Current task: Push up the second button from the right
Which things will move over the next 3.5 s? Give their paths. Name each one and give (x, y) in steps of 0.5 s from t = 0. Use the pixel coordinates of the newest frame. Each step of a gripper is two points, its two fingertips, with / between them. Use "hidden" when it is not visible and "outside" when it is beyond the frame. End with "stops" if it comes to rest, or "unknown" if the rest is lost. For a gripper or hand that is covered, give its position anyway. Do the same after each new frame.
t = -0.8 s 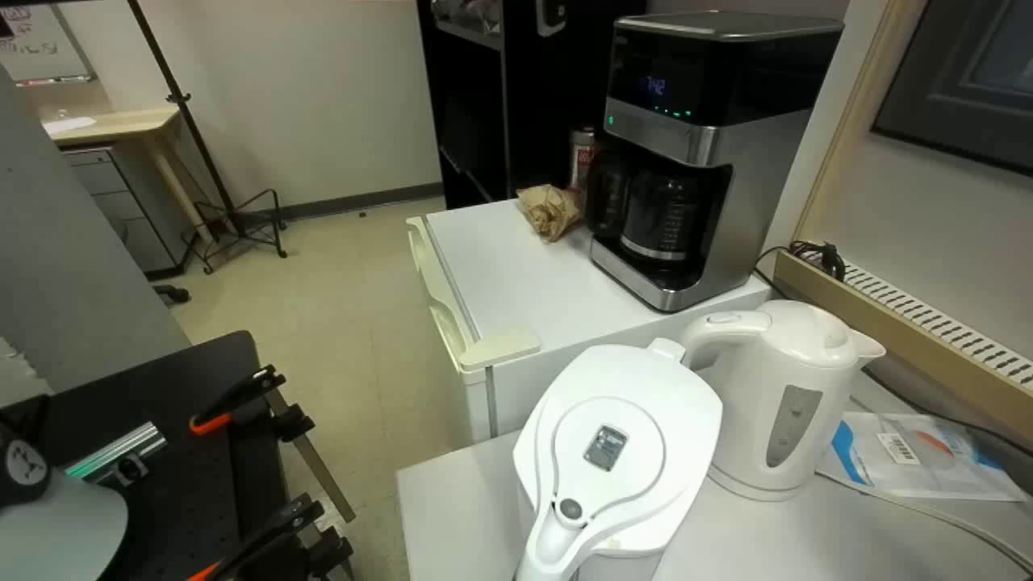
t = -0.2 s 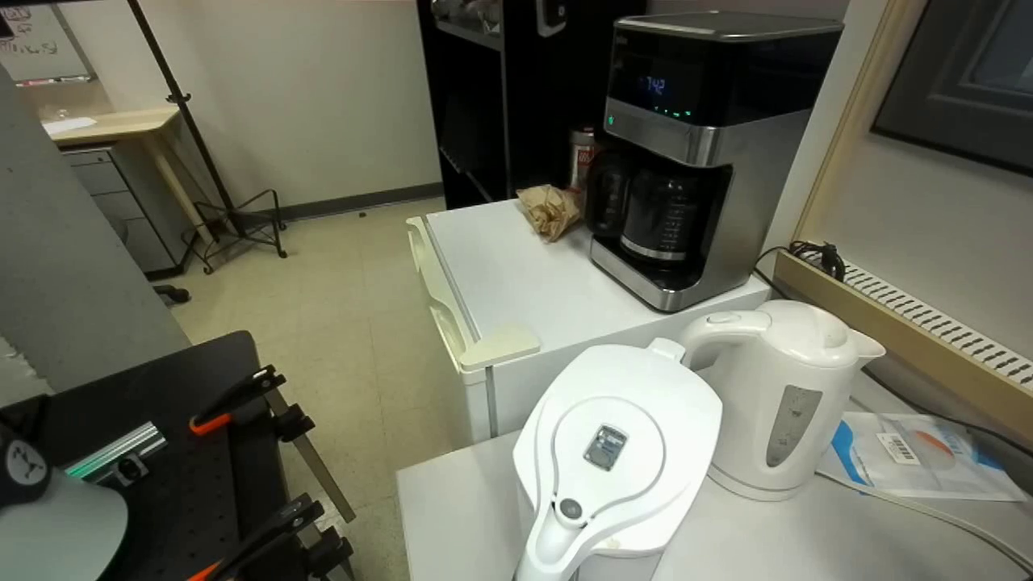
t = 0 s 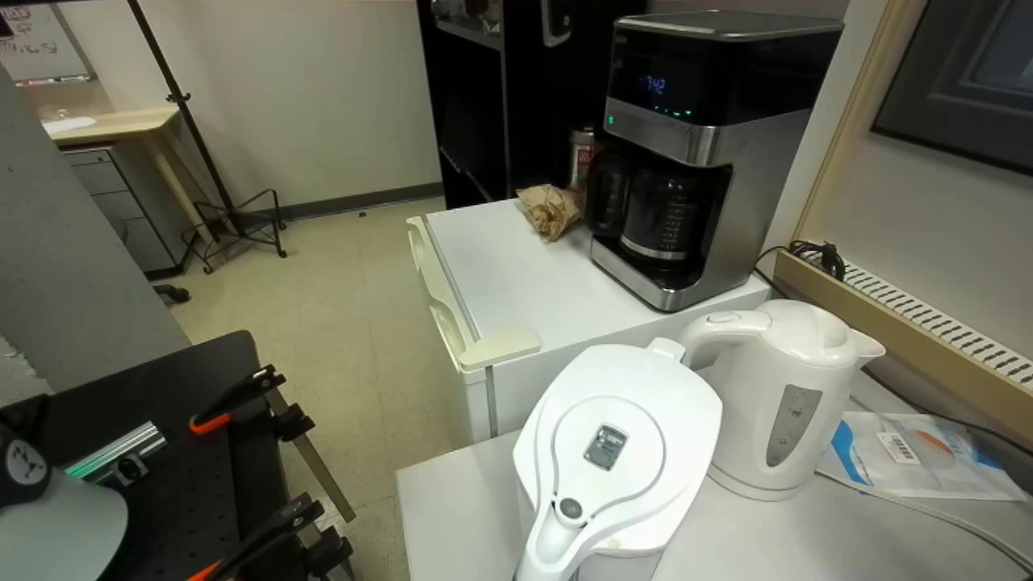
gripper: (556, 43)/(482, 20) (585, 112)/(523, 113) (611, 161)/(591, 167) (642, 141)/(640, 142) (659, 133)/(658, 133) (665, 137)/(664, 137) (666, 136)/(665, 136) (654, 123)/(653, 124)

